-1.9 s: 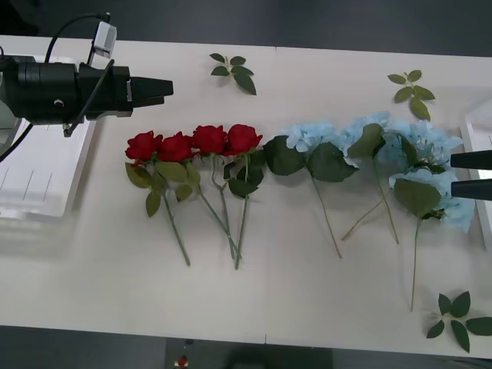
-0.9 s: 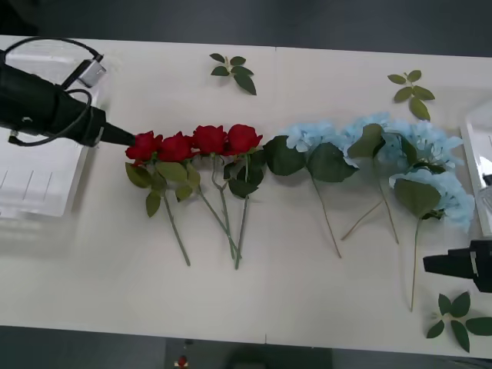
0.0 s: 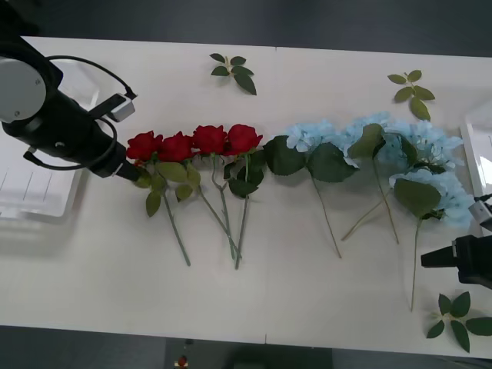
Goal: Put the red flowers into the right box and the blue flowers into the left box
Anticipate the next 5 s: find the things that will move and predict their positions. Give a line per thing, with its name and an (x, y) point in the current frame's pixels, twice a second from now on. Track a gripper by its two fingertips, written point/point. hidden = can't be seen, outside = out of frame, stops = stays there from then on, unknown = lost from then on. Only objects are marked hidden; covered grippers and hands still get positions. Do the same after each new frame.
red rose: (156, 182) (156, 182) (156, 182) (156, 182) (158, 179) (161, 176) (154, 158) (133, 118) (159, 88) (195, 82) (231, 95)
red rose: (191, 181) (191, 181) (191, 181) (191, 181) (195, 189) (200, 197) (202, 201) stops
blue hydrangea: (427, 214) (427, 214) (427, 214) (424, 216) (435, 209) (447, 201) (460, 193) (476, 184) (450, 204) (440, 208) (440, 207)
robot's left gripper: (136, 175)/(109, 155) (163, 178)/(135, 161) (167, 189)/(139, 171) (174, 194)/(146, 177) (176, 182)/(152, 167) (164, 174)/(163, 174) (155, 171)/(155, 171) (122, 126)/(122, 126) (166, 95)/(166, 95) (203, 81)/(203, 81) (239, 101)/(239, 101)
robot's right gripper: (424, 262)/(456, 277) (398, 246)/(429, 262) (399, 239)/(435, 253) (388, 242)/(414, 250) (405, 246)/(405, 246) (409, 241)/(409, 241) (463, 219)/(463, 219) (472, 223)/(473, 223) (449, 231)/(459, 231) (437, 222)/(477, 225) (436, 160)/(465, 152)

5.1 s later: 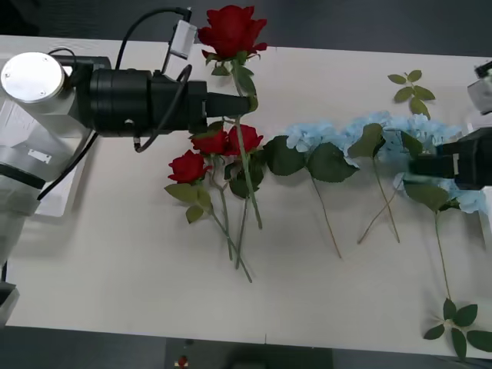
red rose: (238, 98) (285, 100) (296, 101) (296, 101) (295, 101) (295, 97) (305, 93) (318, 96) hidden hidden hidden
robot's left gripper: (247, 104)/(247, 104) (301, 100)/(301, 100) (307, 106)/(307, 106) (307, 106)/(307, 106) (307, 106)/(307, 106) (307, 106)/(306, 105) (317, 110)/(299, 101) (320, 106)/(300, 98) (252, 99)/(236, 91) (179, 135)/(158, 125) (154, 168)/(129, 155)
robot's right gripper: (414, 164)/(438, 151) (340, 192)/(357, 171) (287, 193)/(308, 176) (289, 160)/(294, 157) (293, 156)/(294, 156) (294, 156)/(294, 155) (294, 144)/(294, 144) (375, 130)/(375, 130) outside outside outside

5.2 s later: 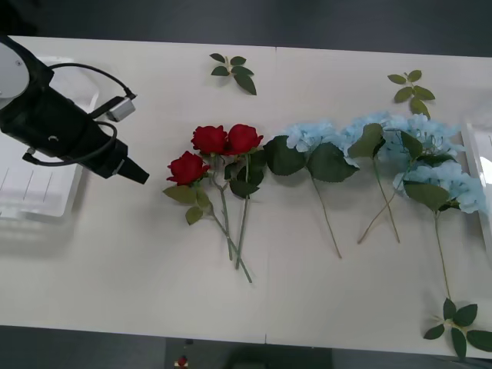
red rose: (201, 202) (201, 202) (201, 202) (201, 202) (208, 201) (212, 200) (206, 195) (196, 186) (186, 177) stops
robot's left gripper: (144, 178)/(120, 166) (175, 191)/(149, 186) (197, 204)/(170, 195) (206, 202)/(178, 194) (216, 187)/(190, 180) (202, 183)/(201, 183) (194, 182)/(194, 182) (168, 142)/(168, 142) (166, 137)/(160, 135) (173, 144)/(145, 133) (181, 176)/(152, 163)
robot's right gripper: outside outside outside outside (428, 179)/(463, 166) (384, 197)/(412, 189) (369, 189)/(394, 188) (364, 185)/(388, 186) (351, 168)/(368, 179) (352, 168)/(369, 178) (347, 181)/(364, 191)

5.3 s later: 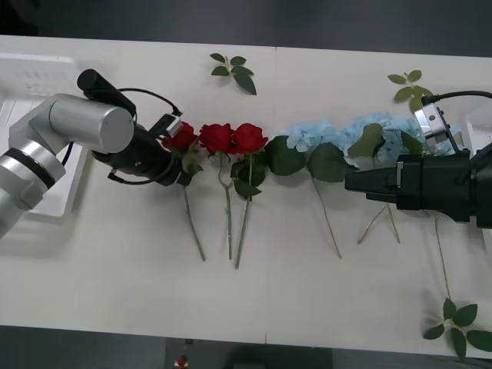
red rose: (185, 176) (197, 173) (194, 167) (189, 163) (163, 135) (150, 105) (184, 95) (218, 86) (248, 80) (264, 86) (281, 93)
robot's left gripper: (189, 180)/(159, 166) (210, 171)/(179, 158) (199, 165)/(191, 161) (190, 162)/(190, 162) (164, 129)/(164, 129) (136, 85)/(136, 85) (163, 57)/(162, 57) (223, 61)/(223, 61) (248, 73)/(248, 73) (261, 79)/(261, 79) (267, 80)/(264, 83)
robot's right gripper: (347, 181)/(365, 191) (353, 183)/(372, 192) (353, 182)/(371, 192) (352, 182)/(371, 192) (351, 181)/(369, 193) (351, 160)/(362, 182) (344, 124)/(346, 160) (273, 135)/(287, 160) (228, 117)/(241, 141) (232, 126)/(233, 127) (249, 125)/(249, 125)

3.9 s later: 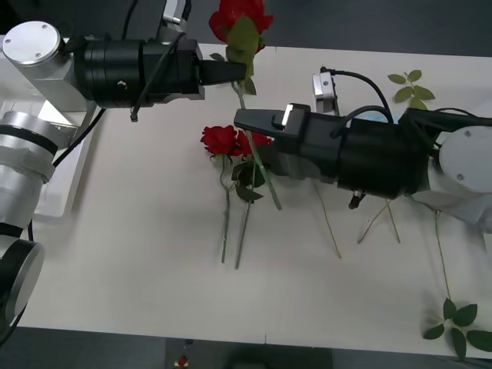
red rose: (244, 78) (261, 85) (278, 91) (303, 89) (326, 81) hidden hidden hidden (490, 141) stops
robot's left gripper: (244, 70)/(244, 70) (260, 80)/(260, 80) (266, 80)/(264, 82) (269, 76)/(262, 86) (267, 81)/(258, 89) (229, 129)/(213, 123) (205, 139)/(183, 124) (205, 160)/(184, 141) (226, 171)/(204, 151) (235, 184)/(211, 163) (240, 182)/(216, 160)
robot's right gripper: (235, 117)/(250, 146) (232, 127)/(233, 129) (240, 125)/(241, 126) (272, 130)/(272, 130) (398, 109)/(398, 110) outside outside outside outside outside (486, 201)/outside

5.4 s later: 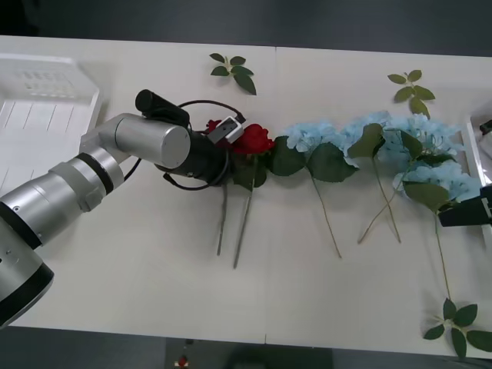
red rose: (224, 174) (224, 174) (203, 154) (179, 111) (194, 70) (236, 66) (271, 78) (295, 87) (301, 90) (355, 80) hidden
robot's left gripper: (232, 170)/(224, 162) (227, 167)/(227, 167) (211, 142)/(211, 142) (169, 103)/(169, 103) (199, 49)/(199, 49) (246, 53)/(246, 53) (288, 67)/(288, 67) (303, 76)/(303, 76) (306, 76)/(301, 75) (310, 76)/(297, 73) (279, 90)/(267, 84)
robot's right gripper: (442, 218)/(460, 209) (431, 222)/(450, 211) (420, 218)/(439, 209) (381, 210)/(400, 202) (367, 194)/(386, 192) (301, 150)/(313, 168) (259, 110)/(270, 142) (254, 140)/(260, 149) (257, 145)/(257, 145) (313, 143)/(313, 144) (474, 134)/(474, 134)

